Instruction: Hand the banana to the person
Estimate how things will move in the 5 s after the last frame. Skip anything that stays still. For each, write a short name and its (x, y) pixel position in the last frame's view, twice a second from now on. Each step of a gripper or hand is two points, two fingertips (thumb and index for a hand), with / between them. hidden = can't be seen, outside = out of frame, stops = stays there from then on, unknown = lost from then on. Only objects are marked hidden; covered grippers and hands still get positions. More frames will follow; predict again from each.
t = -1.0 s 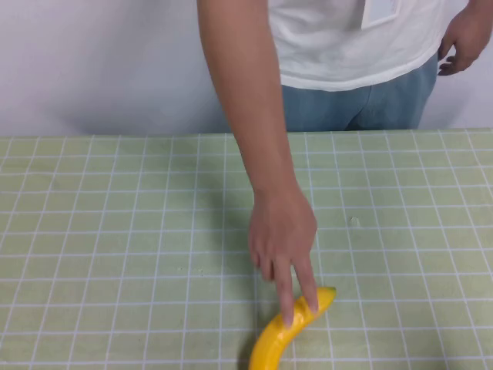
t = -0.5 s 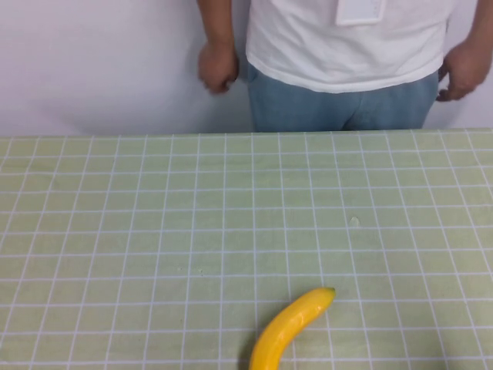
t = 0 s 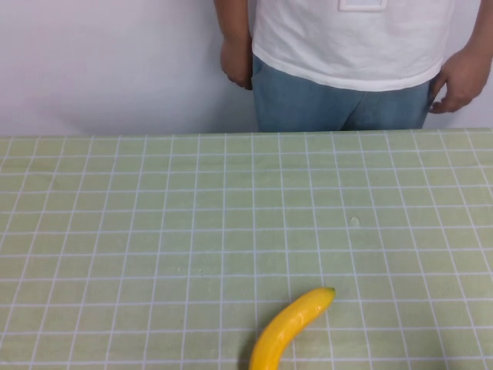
yellow banana: (283, 330) (283, 330) (283, 330) (283, 330) (283, 330) (283, 330) (283, 330) (283, 330) (283, 330) (293, 301) (309, 206)
human hand on the left: (250, 82)/(248, 89) (251, 92)/(249, 99) (252, 104)/(250, 111) (254, 116)/(251, 123) (255, 114)/(252, 122) (255, 113)/(252, 120) (256, 112)/(253, 119) (256, 112)/(253, 119) (257, 111)/(253, 119) (253, 123)/(264, 140) (245, 154)/(292, 194)
human hand on the right: (431, 99)/(431, 111) (440, 93)/(439, 107) (438, 90)/(437, 105) (434, 89)/(433, 104) (433, 88)/(432, 103) (433, 87)/(432, 101) (433, 86)/(431, 99) (434, 86)/(432, 100) (434, 87)/(433, 101) (435, 86)/(434, 101) (436, 84)/(437, 98)
robot's left gripper: outside outside outside outside outside (90, 243)/(90, 243) (222, 304)/(223, 304) (228, 340)/(269, 364) outside outside (257, 242)/(279, 259)

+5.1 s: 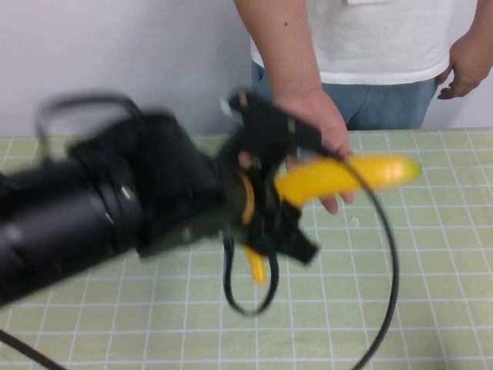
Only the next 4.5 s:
yellow banana: (312, 187) (300, 86) (296, 120) (293, 120) (290, 120) (287, 119) stops
human hand on the left: (243, 160)/(297, 204) (243, 145)/(300, 202) (234, 153)/(299, 183) (244, 138)/(295, 158) (254, 124)/(292, 132) (263, 110)/(288, 106) stops
robot's left gripper: (254, 202)/(277, 219) (239, 102)/(262, 121) (248, 133)/(268, 149) (227, 94)/(265, 130) (167, 4)/(180, 13) (59, 203)/(60, 203) (17, 261)/(18, 262) outside outside outside

